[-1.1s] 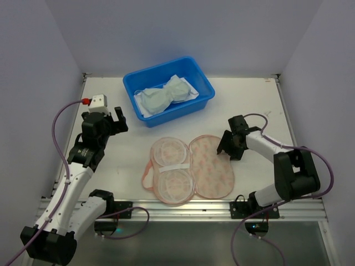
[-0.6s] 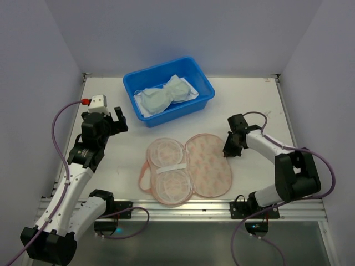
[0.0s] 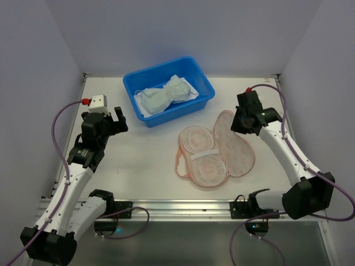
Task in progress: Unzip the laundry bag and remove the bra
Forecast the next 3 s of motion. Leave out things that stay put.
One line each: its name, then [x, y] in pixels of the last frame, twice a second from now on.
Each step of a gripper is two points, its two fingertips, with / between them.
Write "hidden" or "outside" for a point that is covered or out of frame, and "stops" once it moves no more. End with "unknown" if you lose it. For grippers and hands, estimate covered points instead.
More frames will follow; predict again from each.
pink patterned laundry bag: [216, 153] [206, 156] [201, 157] stops
robot's left gripper: [103, 121]/[124, 118] [104, 121]/[124, 118] [104, 121]/[125, 118] [103, 121]/[124, 118] [88, 120]/[110, 114] [52, 127]/[77, 118] [50, 132]/[76, 122]
robot's right gripper: [235, 129]/[235, 129] [199, 143]/[199, 143] [176, 154]/[184, 155] [200, 117]/[217, 121] [270, 115]/[291, 124] [290, 138]/[315, 142] [285, 143]/[311, 145]

